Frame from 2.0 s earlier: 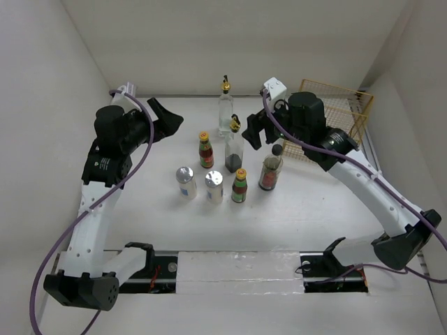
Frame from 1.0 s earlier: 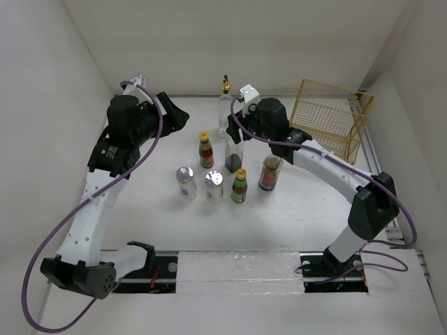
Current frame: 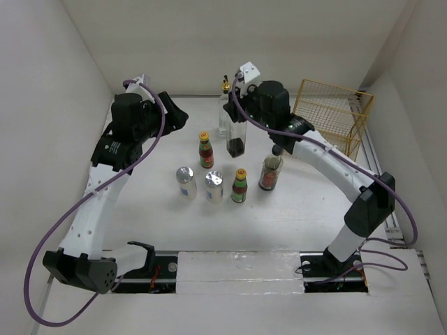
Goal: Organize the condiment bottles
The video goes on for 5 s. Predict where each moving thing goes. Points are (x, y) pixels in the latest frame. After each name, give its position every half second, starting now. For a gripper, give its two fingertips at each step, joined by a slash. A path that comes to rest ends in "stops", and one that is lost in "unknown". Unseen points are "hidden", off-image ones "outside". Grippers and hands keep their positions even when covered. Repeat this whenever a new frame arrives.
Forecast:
gold-spout bottle with dark contents: (237, 129) (290, 64) (324, 68) (323, 68) (324, 69) (319, 81) (312, 99) (311, 103) stops
robot's left gripper: (169, 120)/(187, 115) (170, 119)/(188, 113) (173, 120)/(191, 115) (175, 121)/(193, 116) (178, 121)/(196, 115) (179, 120)/(197, 115) (180, 120)/(199, 115) (183, 120)/(196, 116) (188, 118)/(190, 118) (181, 118)/(192, 115) (181, 118)/(192, 115)
robot's right gripper: (223, 105)/(231, 100) (283, 19)/(295, 15) (322, 20)/(334, 20) (326, 30)/(337, 31) (329, 27)/(340, 27) (317, 55)/(326, 56) (311, 76)/(321, 77) (314, 56)/(337, 60) (285, 39)/(296, 36) (230, 91)/(243, 81) (217, 98)/(229, 87)

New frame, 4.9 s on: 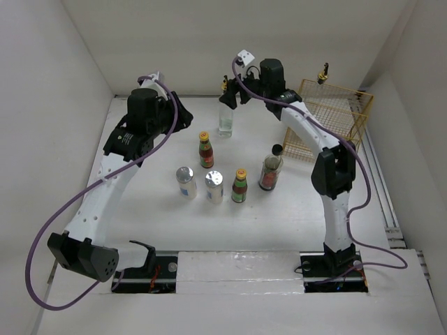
clear gold-spout bottle: (226, 111) (226, 110) (224, 109) (297, 52) (360, 78) (353, 79) (353, 73) (350, 78) (340, 93) (333, 106) (334, 109)
robot's left gripper: (181, 118)/(192, 115) (181, 118)/(192, 116) (181, 118)/(192, 116) (184, 118)/(195, 115) (185, 116)/(196, 113) (186, 116)/(197, 113) (189, 117)/(200, 114) (189, 117)/(201, 115) (191, 118)/(202, 116) (192, 121)/(203, 119) (189, 123)/(204, 120)
robot's right gripper: (220, 100)/(232, 88) (218, 95)/(225, 89) (217, 89)/(222, 85) (295, 7)/(305, 2) (362, 33)/(373, 32) (364, 52)/(373, 52) (364, 43)/(372, 42) (356, 48)/(364, 46) (343, 77)/(350, 76) (332, 88)/(339, 86) (324, 88)/(347, 83)

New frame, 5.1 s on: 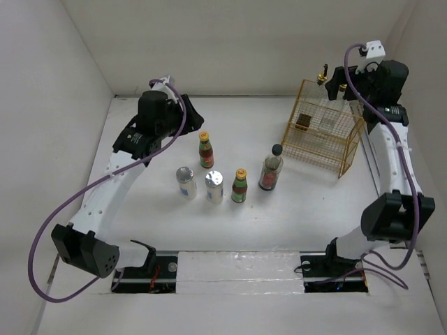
black-capped bottle with red label: (271, 170) (271, 170) (271, 170) (271, 170) (284, 153) (324, 120) (365, 103) (369, 88) (367, 88) (352, 109) (347, 118)
robot's left gripper: (188, 122)/(203, 119) (191, 120)/(194, 119) (185, 120)/(194, 118) (183, 128)/(197, 125) (185, 134)/(198, 131) stops
robot's right gripper: (326, 84)/(352, 79) (312, 101)/(312, 101) (273, 156)/(295, 144) (266, 153)/(283, 146) (269, 151)/(277, 148) (346, 73)/(358, 73) (379, 67)/(390, 69) (389, 45)/(399, 48) (384, 51)/(394, 53) (361, 79)/(370, 80) (353, 93)/(364, 95)

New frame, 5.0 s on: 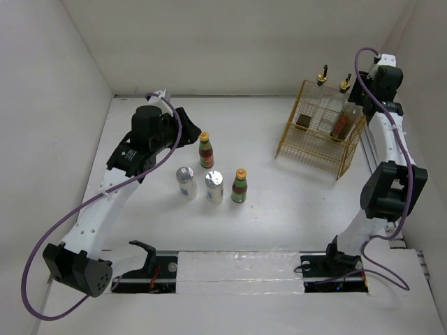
yellow-capped sauce bottle: (205, 151) (205, 151) (205, 151) (205, 151) (205, 150) (247, 133) (303, 114) (312, 110) (305, 121) (301, 128) (302, 128)
robot's left gripper: (187, 133)/(200, 130) (189, 130)/(192, 129) (168, 116)/(178, 112) (159, 126)/(172, 121) (163, 134)/(177, 129) (174, 119)/(192, 115) (186, 116)/(205, 113) (186, 116)/(206, 113) (184, 118)/(205, 116) (184, 119)/(205, 116) (194, 119)/(197, 118)
robot's right gripper: (352, 93)/(365, 95) (368, 69)/(368, 69) (217, 129)/(234, 116) (198, 151)/(210, 138) (199, 142)/(206, 136) (276, 79)/(286, 75) (315, 90)/(326, 89) (312, 88)/(322, 87) (306, 98)/(316, 97) (292, 114)/(310, 113) (301, 102)/(301, 102)

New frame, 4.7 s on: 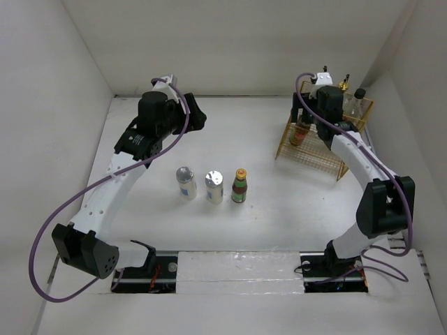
yellow-capped sauce bottle: (240, 186) (240, 186) (240, 186) (243, 183) (290, 128) (324, 111) (335, 117) (326, 127) (323, 135) stops
robot's left gripper: (184, 119)/(205, 116) (194, 119)/(196, 119) (191, 124)/(203, 122) (191, 129)/(203, 127) (191, 126)/(205, 124) (193, 121)/(207, 119) (194, 121)/(208, 119) (194, 122)/(209, 120) (194, 123)/(208, 121) (198, 121)/(200, 121) (184, 125)/(197, 123)
robot's right gripper: (292, 111)/(314, 109) (268, 127)/(275, 123) (238, 181)/(253, 162) (234, 176)/(240, 169) (285, 112)/(294, 109) (344, 90)/(354, 91) (342, 93)/(352, 94) (324, 110)/(334, 110) (319, 119)/(333, 119) (313, 106)/(317, 105) (219, 179)/(232, 160)

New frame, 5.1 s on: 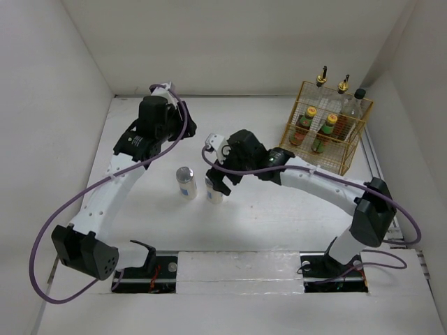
silver-lidded shaker jar: (214, 187) (214, 187) (263, 134) (295, 114) (299, 125) (301, 133) (300, 137) stops
robot's left gripper: (181, 127)/(195, 125) (179, 130)/(193, 128) (181, 133)/(195, 131) (185, 130)/(199, 128) (187, 126)/(200, 125) (188, 126)/(201, 124) (188, 126)/(201, 124) (193, 121)/(195, 120) (161, 120)/(172, 113) (153, 131)/(165, 123) (156, 134)/(168, 127)
robot's right gripper: (214, 189)/(225, 168) (209, 189)/(216, 177) (237, 147)/(249, 136) (295, 111)/(311, 105) (298, 121)/(314, 116) (295, 130)/(310, 125) (291, 139)/(308, 133) (274, 118)/(274, 118) (196, 187)/(205, 165) (184, 194)/(192, 174) (181, 182)/(188, 169)

